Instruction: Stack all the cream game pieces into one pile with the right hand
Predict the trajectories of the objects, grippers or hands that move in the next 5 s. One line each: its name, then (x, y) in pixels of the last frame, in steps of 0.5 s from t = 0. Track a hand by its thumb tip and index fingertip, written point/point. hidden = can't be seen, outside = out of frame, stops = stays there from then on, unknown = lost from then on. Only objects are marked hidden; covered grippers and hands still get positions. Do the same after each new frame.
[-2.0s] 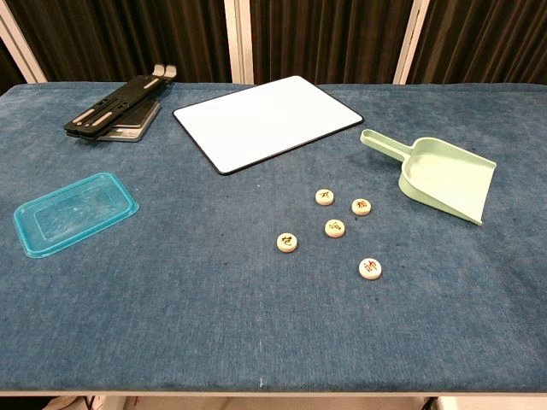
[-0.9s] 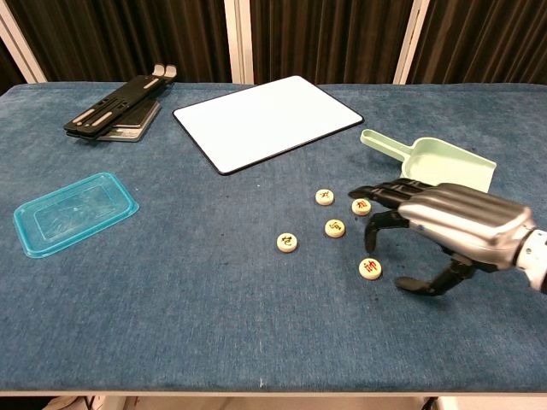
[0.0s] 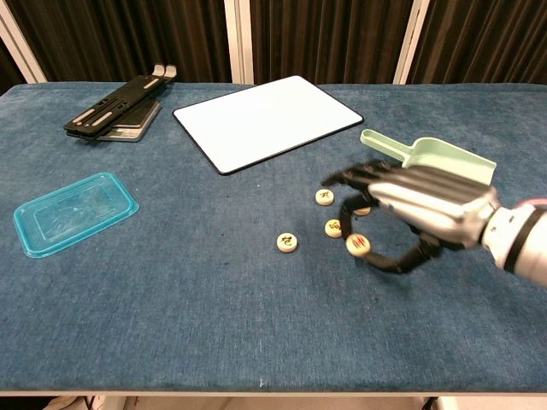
cream game piece with red character: (358, 245) (299, 233) (292, 237) (286, 241) stops
cream game piece with black character: (335, 228) (335, 228) (335, 228) (335, 228) (335, 228) (335, 228) (322, 223) (298, 223) (290, 234) stops
silver and black robot hand: (367, 255)/(347, 236) (305, 243)/(289, 226) (299, 247)/(283, 231) (295, 246)/(275, 229) (333, 228)/(309, 208) (344, 237)/(324, 215) (329, 231)/(315, 214) (306, 231)/(290, 214) (301, 237)/(284, 220) (305, 222)/(285, 204) (363, 210)/(343, 185)

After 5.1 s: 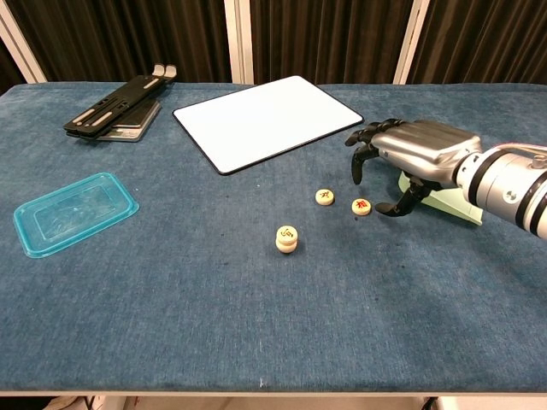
cream game piece with red character: (362, 207) (362, 207) (358, 202) (335, 191) (298, 221) (292, 225) (288, 225) (287, 230) stops
silver and black robot hand: (378, 208)/(357, 181) (370, 216)/(352, 194) (361, 213)/(347, 196) (338, 203)/(323, 187) (301, 233)/(284, 218) (295, 237)/(279, 224) (291, 236)/(274, 225) (297, 216)/(276, 198) (332, 208)/(312, 183) (336, 208)/(320, 186) (330, 205)/(319, 188)

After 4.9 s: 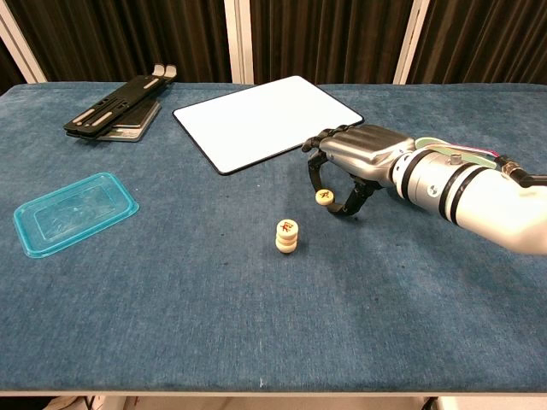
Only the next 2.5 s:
cream game piece with black character: (325, 197) (325, 187) (309, 213) (291, 221) (285, 224) (285, 225)
silver and black robot hand: (330, 208)/(319, 190) (329, 196)/(318, 179) (316, 223)/(301, 204) (297, 233)/(282, 213) (292, 233)/(273, 211) (403, 171)/(375, 119)

